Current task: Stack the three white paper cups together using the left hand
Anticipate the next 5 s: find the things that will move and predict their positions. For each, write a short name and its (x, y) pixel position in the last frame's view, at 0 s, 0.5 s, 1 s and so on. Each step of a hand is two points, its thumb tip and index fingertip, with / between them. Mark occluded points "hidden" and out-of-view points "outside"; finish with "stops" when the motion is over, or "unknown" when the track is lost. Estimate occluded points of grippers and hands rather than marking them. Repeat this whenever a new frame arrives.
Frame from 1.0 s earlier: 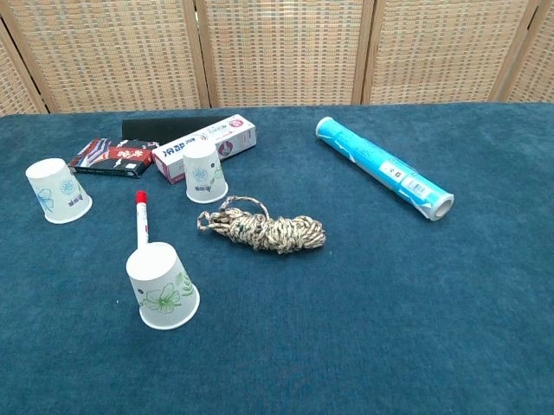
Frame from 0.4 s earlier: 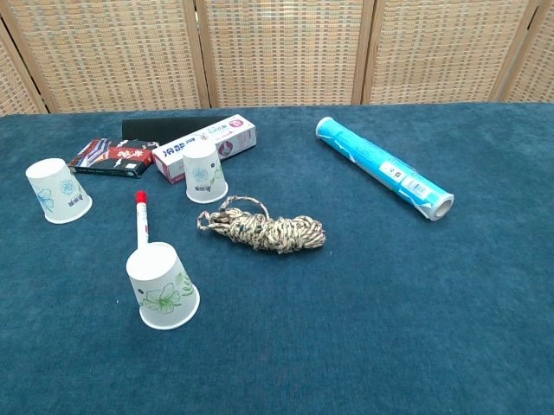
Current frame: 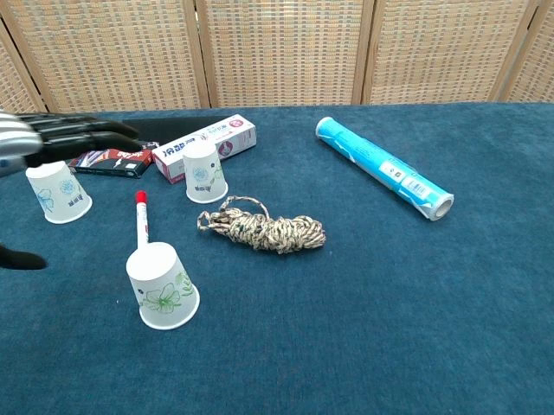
white paper cup with green flower: (163, 286) (165, 285) (164, 283) (188, 188) (205, 115) (202, 120) (202, 147) (203, 162) (203, 168) stops
white paper cup with blue flower: (59, 191) hidden (59, 191) (59, 191) (59, 191) (59, 191) (59, 191) (59, 191) (59, 191) (60, 191) (72, 177)
silver and black robot hand: (45, 263)/(141, 148) (133, 282)/(217, 217) (139, 289)/(179, 253) (167, 195)/(197, 156) (191, 121)/(206, 84) (188, 125)/(202, 90) (178, 130)/(212, 59) (84, 150)/(119, 93) (32, 178)/(66, 133) (43, 196)/(66, 162) (63, 182)/(75, 146)

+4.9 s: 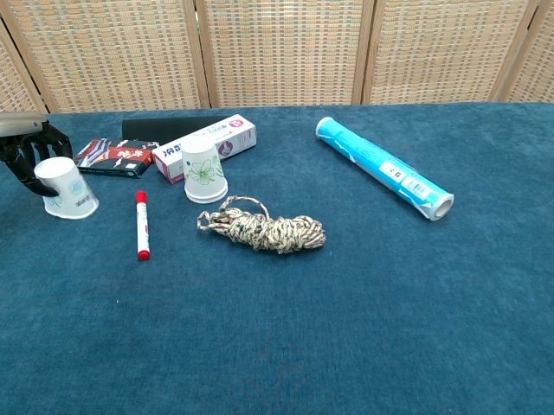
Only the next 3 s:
white paper cup with blue flower: (66, 188) (96, 129) (164, 103) (184, 118) (203, 164) stops
silver and black robot hand: (57, 194)/(70, 159) (85, 136)/(93, 94) (155, 109)/(161, 69) (177, 125)/(183, 86) (178, 127)/(200, 57) (126, 120)/(153, 42) outside

